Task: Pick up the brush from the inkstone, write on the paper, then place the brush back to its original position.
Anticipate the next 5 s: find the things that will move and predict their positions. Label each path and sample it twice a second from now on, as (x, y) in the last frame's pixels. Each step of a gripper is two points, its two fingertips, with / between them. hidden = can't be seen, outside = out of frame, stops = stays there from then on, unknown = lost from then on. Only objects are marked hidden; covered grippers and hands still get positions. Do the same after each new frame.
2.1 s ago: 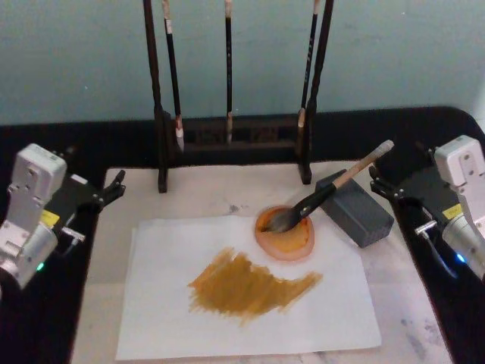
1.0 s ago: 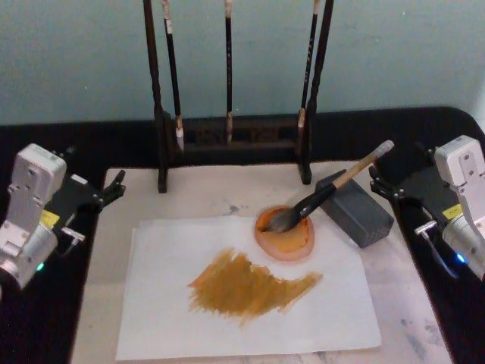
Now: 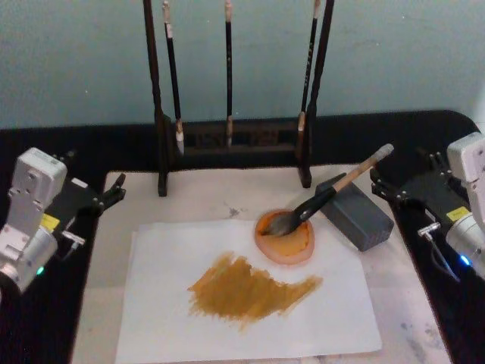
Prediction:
large calligraphy brush: (322, 196) (322, 196) (322, 196) (322, 196) (322, 196) (322, 196) (321, 193) (324, 186) (322, 162) (292, 172) (263, 233)
robot's right gripper: (372, 168)/(416, 145) (389, 160)/(427, 164) (390, 144)/(409, 168) (366, 134)/(380, 161) (364, 132)/(378, 158) (367, 138)/(375, 153) (371, 144)/(374, 149) (375, 134)/(377, 138) (370, 87)/(373, 90) (307, 88)/(312, 85) (254, 169)/(259, 161)

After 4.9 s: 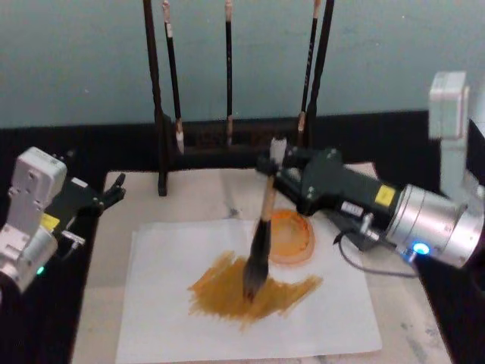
large calligraphy brush: (264, 226) (258, 262) (255, 243) (252, 223) (254, 225) (258, 241) (276, 229) (264, 218) (247, 240) (264, 235) (268, 226)
robot's right gripper: (261, 153)/(266, 146) (250, 195)/(255, 188) (270, 173)/(276, 166) (264, 149)/(269, 143) (236, 165)/(242, 158) (256, 173)/(262, 167) (276, 161)/(282, 155) (268, 148)/(273, 142) (246, 170)/(252, 164) (261, 169)/(267, 163) (270, 159)/(276, 153)

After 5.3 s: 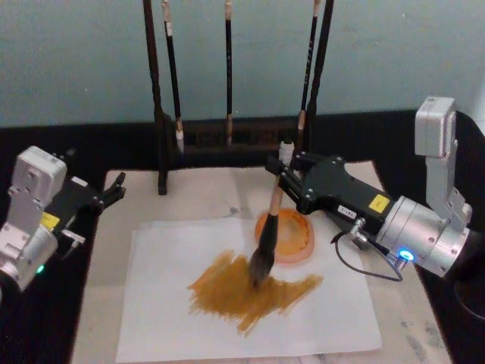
large calligraphy brush: (271, 220) (280, 190) (294, 175) (319, 175) (336, 183) (327, 184) (321, 186) (321, 190) (321, 191) stops
robot's right gripper: (270, 156)/(276, 150) (296, 109)/(302, 105) (305, 98)/(311, 95) (365, 100)/(369, 102) (382, 122)/(385, 126) (370, 125)/(373, 129) (364, 131)/(367, 136) (365, 140)/(367, 145) (365, 140)/(368, 145) (363, 136)/(368, 147) (360, 129)/(371, 153)

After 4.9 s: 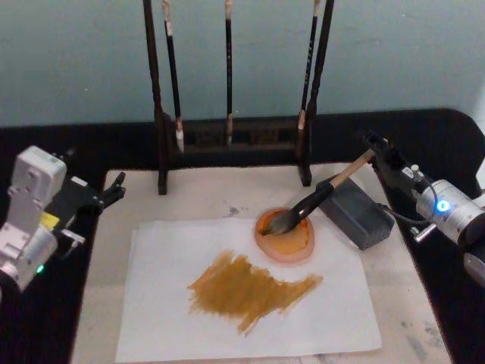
robot's right gripper: (360, 130)/(370, 152) (360, 128)/(372, 155) (368, 137)/(385, 164) (397, 127)/(425, 144) (398, 129)/(424, 148) (383, 121)/(426, 115) (347, 174)/(391, 156) stops

